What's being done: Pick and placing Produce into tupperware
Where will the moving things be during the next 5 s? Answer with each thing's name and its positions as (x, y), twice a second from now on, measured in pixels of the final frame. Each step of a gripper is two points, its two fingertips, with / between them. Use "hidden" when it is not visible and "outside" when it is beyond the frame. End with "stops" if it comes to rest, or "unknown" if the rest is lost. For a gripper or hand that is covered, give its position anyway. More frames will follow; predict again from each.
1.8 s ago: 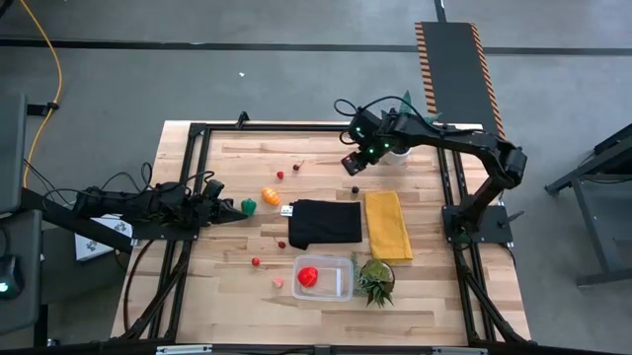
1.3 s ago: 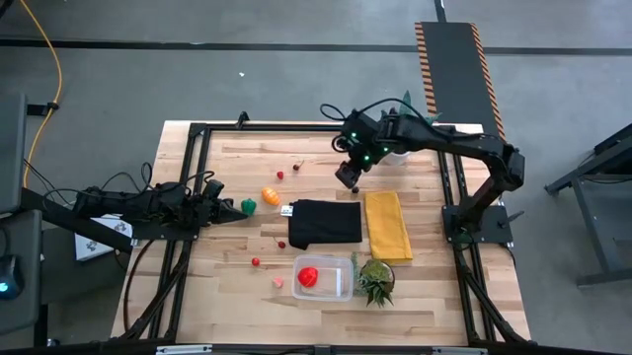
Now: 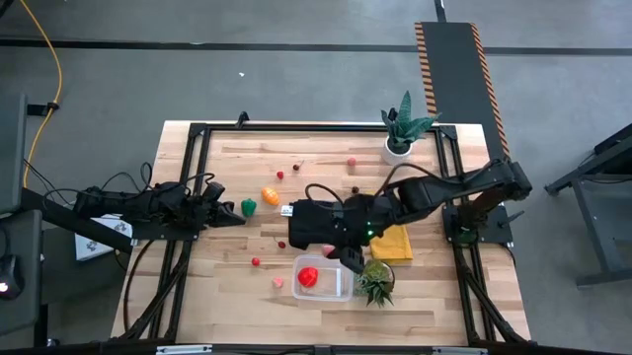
small pink fruit: (328, 249) hidden hidden hidden hidden hidden hidden hidden (327, 288) stops
robot's right gripper: (329, 256)/(330, 247) (325, 273)/(329, 265) (329, 274)/(334, 267) (332, 276)/(338, 269) (329, 280)/(335, 272) (327, 282)/(333, 275) (325, 287)/(331, 279) (321, 287)/(329, 277) (321, 256)/(329, 248) (329, 235)/(335, 226) (330, 208)/(337, 199)

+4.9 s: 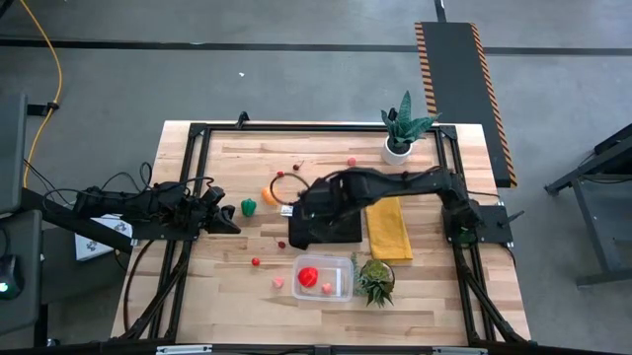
robot's left gripper: (240, 233)/(240, 233) (240, 233)/(240, 233) (243, 227)/(243, 227) (248, 215)/(248, 215) (249, 214)/(249, 214) (249, 213)/(249, 213) (249, 213)/(249, 213) (249, 213)/(249, 213) (248, 216)/(248, 216) stops
robot's right gripper: (329, 215)/(336, 206) (345, 180)/(353, 172) (364, 193)/(370, 187) (379, 208)/(383, 201) (377, 201)/(382, 195) (363, 195)/(367, 188) (359, 186)/(365, 180) (355, 186)/(363, 182) (352, 188)/(358, 182) (356, 191)/(357, 183) (358, 192)/(358, 184)

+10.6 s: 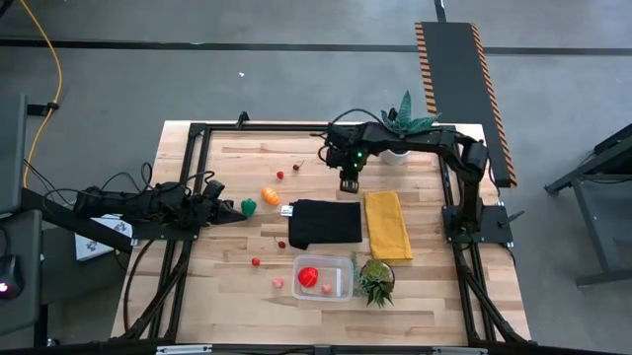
robot's right gripper: (343, 180)/(343, 175) (345, 186)/(346, 181) (339, 194)/(339, 188) (338, 194)/(338, 188) (343, 226)/(342, 220) (337, 260)/(338, 253) (338, 275)/(340, 268) (326, 282)/(329, 276) (323, 285)/(325, 278) (311, 280)/(314, 274) (310, 283)/(313, 277)

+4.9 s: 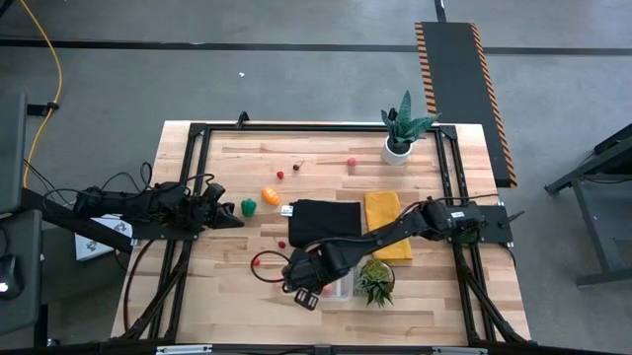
small pink fruit: (327, 288) (328, 290) (328, 291) (335, 283) (341, 276) stops
robot's left gripper: (244, 226)/(244, 226) (243, 226)/(243, 226) (243, 226)/(243, 226) (243, 226)/(243, 226) (244, 226)/(243, 226) (243, 226)/(243, 226) (244, 225)/(244, 225) (223, 193)/(223, 193) (230, 190)/(231, 192) (238, 194)/(245, 205) (228, 192)/(240, 197)
robot's right gripper: (310, 282)/(313, 276) (312, 286)/(315, 280) (313, 289)/(317, 281) (313, 289)/(317, 280) (303, 272)/(307, 263) (299, 259)/(303, 251) (303, 245)/(305, 240) (315, 215)/(316, 210) (318, 184)/(320, 179) (324, 176)/(325, 171) (329, 177)/(330, 172)

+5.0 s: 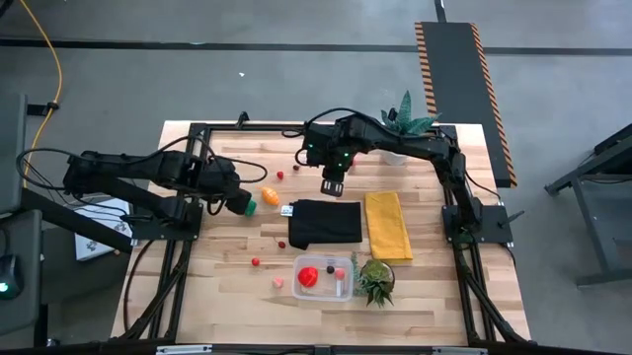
robot's left gripper: (228, 192)/(240, 197) (220, 191)/(238, 200) (225, 207)/(244, 214) (236, 197)/(254, 200) (235, 198)/(253, 203) (239, 202)/(257, 207) (234, 206)/(251, 211) (241, 203)/(259, 208) stops
robot's right gripper: (329, 177)/(330, 172) (332, 174)/(333, 169) (337, 173)/(337, 168) (339, 166)/(340, 161) stops

